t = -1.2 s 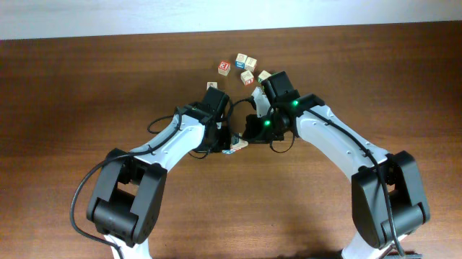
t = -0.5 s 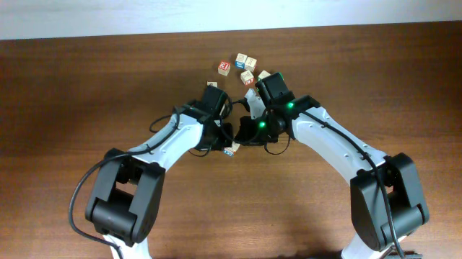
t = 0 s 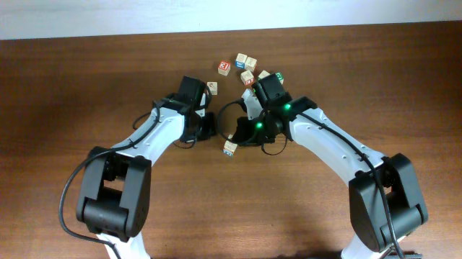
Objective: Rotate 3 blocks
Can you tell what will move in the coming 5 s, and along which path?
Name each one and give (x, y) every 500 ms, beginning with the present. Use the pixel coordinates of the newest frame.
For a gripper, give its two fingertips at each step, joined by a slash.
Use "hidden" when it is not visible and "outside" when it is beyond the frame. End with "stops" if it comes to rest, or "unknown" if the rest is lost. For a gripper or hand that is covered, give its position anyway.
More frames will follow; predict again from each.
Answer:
robot's left gripper: (211, 134)/(211, 134) (196, 120)/(196, 120) (196, 119)/(196, 119) (155, 80)/(185, 73) (131, 84)/(169, 75) (131, 84)/(169, 75) (131, 85)/(168, 76) (131, 85)/(168, 76) (131, 85)/(168, 76) (131, 85)/(168, 76) (119, 78)/(159, 71)
robot's right gripper: (234, 142)/(234, 142) (233, 140)/(233, 140) (232, 132)/(232, 132) (269, 83)/(307, 78) (351, 115)/(401, 118) (351, 107)/(402, 110) (352, 145)/(400, 143) (326, 155)/(366, 150) (321, 158)/(358, 153) stops

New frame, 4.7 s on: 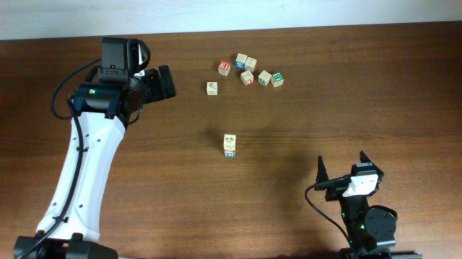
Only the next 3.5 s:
robot's left gripper: (130, 90)/(168, 80) (106, 87)/(148, 81) (98, 138)/(141, 132) (103, 155)/(145, 150) (102, 163)/(144, 157) (105, 165)/(146, 160) (109, 168)/(149, 164) (109, 168)/(149, 164)

